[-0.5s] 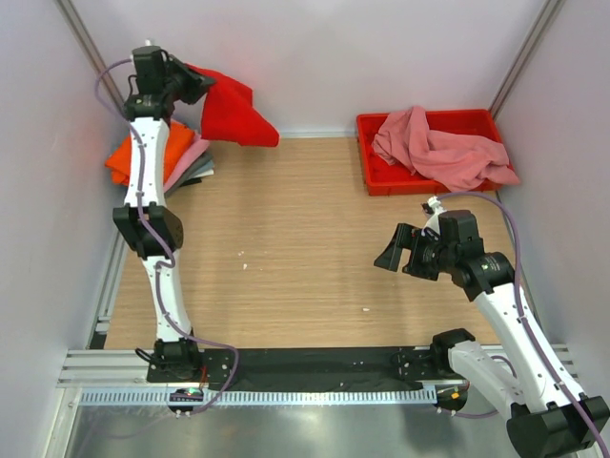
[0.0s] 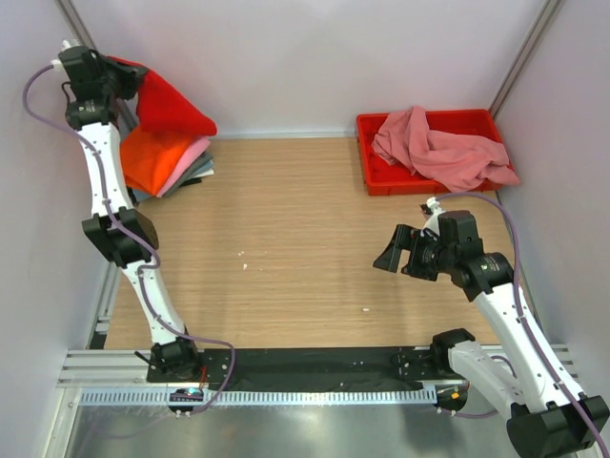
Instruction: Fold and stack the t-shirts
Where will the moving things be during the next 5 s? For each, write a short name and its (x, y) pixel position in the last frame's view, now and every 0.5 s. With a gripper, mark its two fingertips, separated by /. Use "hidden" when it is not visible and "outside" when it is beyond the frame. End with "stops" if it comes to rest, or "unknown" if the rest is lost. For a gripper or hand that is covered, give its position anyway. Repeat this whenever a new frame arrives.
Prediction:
folded red t-shirt: (170, 106) (164, 123) (159, 140) (154, 156) (153, 164) stops
robot's left gripper: (144, 69)/(144, 68) (124, 76)/(124, 76) (118, 120)/(118, 119) (115, 174)/(122, 155) (108, 200)/(123, 177) (165, 161)/(181, 145) (169, 142)/(187, 122) (156, 101)/(183, 80) (154, 146)/(189, 127) (164, 247)/(199, 232) (175, 265)/(207, 251)
robot's right gripper: (375, 263)/(401, 269) (374, 264)/(400, 270) (374, 265)/(399, 270) (373, 266)/(398, 271) (373, 266)/(398, 271) (373, 266)/(398, 271) (372, 266)/(398, 272) (373, 265)/(399, 271) (375, 260)/(400, 266) (391, 245)/(419, 252) (417, 240)/(449, 250)

